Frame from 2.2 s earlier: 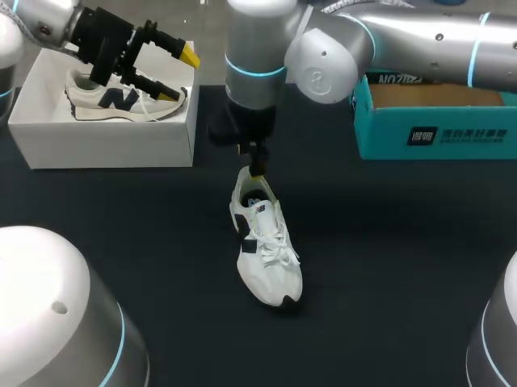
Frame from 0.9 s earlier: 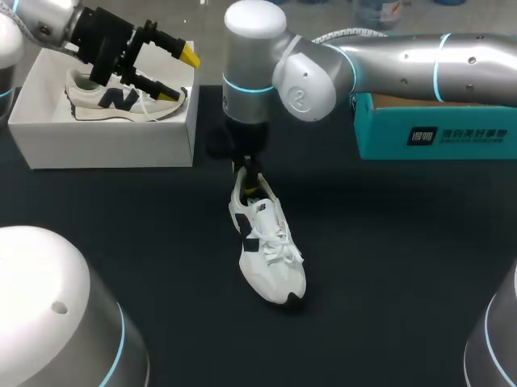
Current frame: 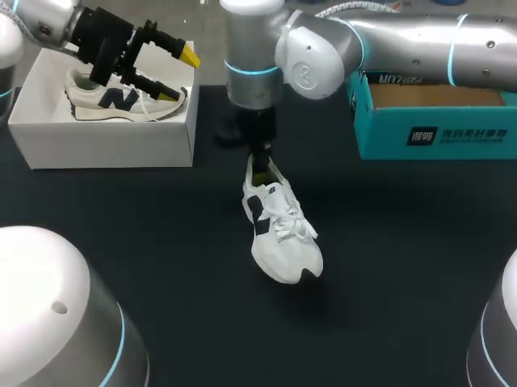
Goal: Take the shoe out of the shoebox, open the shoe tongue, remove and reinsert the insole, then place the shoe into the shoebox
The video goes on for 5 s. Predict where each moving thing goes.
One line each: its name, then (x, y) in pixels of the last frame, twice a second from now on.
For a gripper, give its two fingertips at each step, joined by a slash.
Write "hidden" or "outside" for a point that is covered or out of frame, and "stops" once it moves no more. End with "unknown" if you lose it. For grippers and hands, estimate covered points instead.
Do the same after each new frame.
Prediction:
white sneaker with black logo: (280, 223) (307, 178) (330, 153) (332, 153) (392, 143) (445, 133) (480, 121) (501, 100) (502, 90) (508, 84) (506, 81)
robot's right gripper: (259, 178)/(258, 174) (284, 132)/(282, 127) (302, 98)/(300, 94) (308, 96)/(306, 91) (388, 80)/(386, 75) (412, 77)/(411, 72) (447, 71)/(444, 66) (488, 53)/(486, 48) (492, 45)/(491, 40) (513, 44)/(512, 40) outside

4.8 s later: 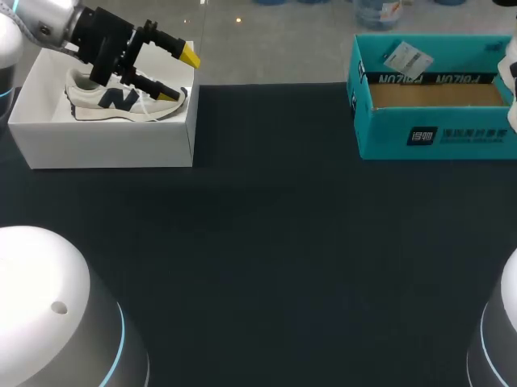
white sneaker with black logo: (513, 81) (496, 81) (474, 65) (460, 56) (460, 58) (459, 60) (457, 71) (456, 95) (457, 109) stops
robot's right gripper: outside outside outside outside outside outside outside (515, 91)/outside (507, 116)/(513, 115) (493, 100)/outside (483, 71)/outside

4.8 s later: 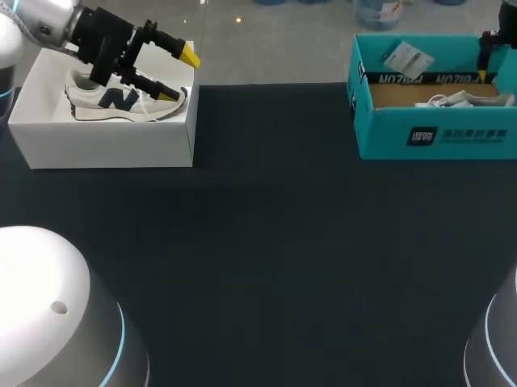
robot's left gripper: (198, 66)/(180, 96) (197, 64)/(179, 95) (160, 38)/(136, 59) (133, 39)/(100, 46) (132, 46)/(95, 46) (116, 49)/(78, 46) (95, 55)/(59, 52) (102, 50)/(66, 48) (86, 54)/(59, 53) (84, 70)/(60, 68) (82, 85)/(61, 83)

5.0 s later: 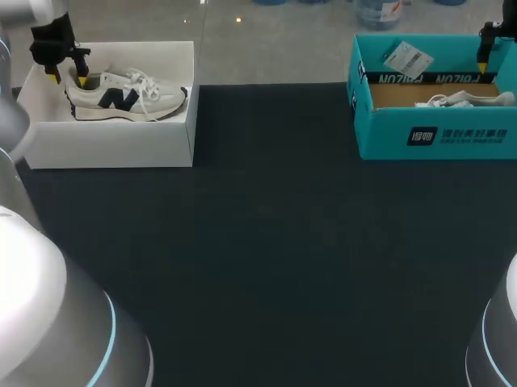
white sneaker with black logo: (124, 97) (124, 97) (124, 97) (120, 68) (117, 41) (111, 22) (108, 16) (119, 24) (132, 39) (141, 56) (148, 66)
robot's left gripper: (82, 85)/(61, 83) (85, 98)/(65, 96) (80, 98)/(69, 97) (72, 70)/(65, 69) (65, 39)/(58, 39) (54, 26)/(46, 26) (52, 22)/(44, 22) (66, 36)/(58, 35) (70, 46)/(61, 45) (76, 63)/(66, 62) (78, 69)/(68, 67)

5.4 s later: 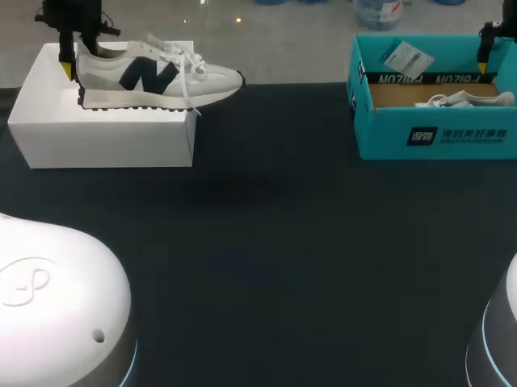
white sneaker with black logo: (155, 78) (174, 99) (193, 120) (210, 138) (221, 145) (233, 151) (260, 176) (270, 198) (276, 240) (273, 268) (275, 275)
robot's left gripper: (85, 82)/(75, 80) (105, 107)/(95, 105) (126, 125)/(116, 123) (135, 132)/(125, 130) (134, 134)/(124, 132) (153, 148)/(143, 146) (177, 175)/(167, 174) (190, 195)/(180, 194) (200, 231)/(190, 230) (200, 262)/(191, 261) (217, 265)/(192, 263)

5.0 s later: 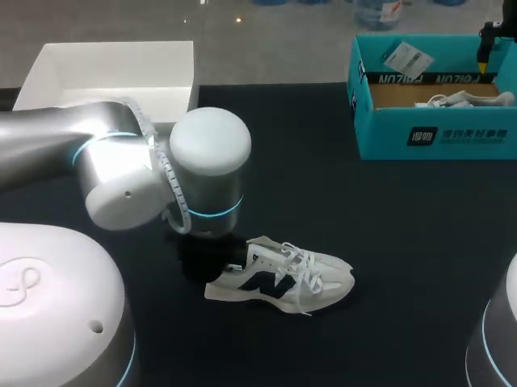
robot's left gripper: (217, 265)/(192, 263) (220, 240)/(175, 252) (196, 224)/(152, 243) (186, 212)/(146, 238) (153, 212)/(121, 246) (135, 213)/(118, 252) (155, 222)/(145, 263) (177, 233)/(173, 272) (186, 246)/(181, 285) (203, 247)/(197, 284) (213, 254)/(202, 288)

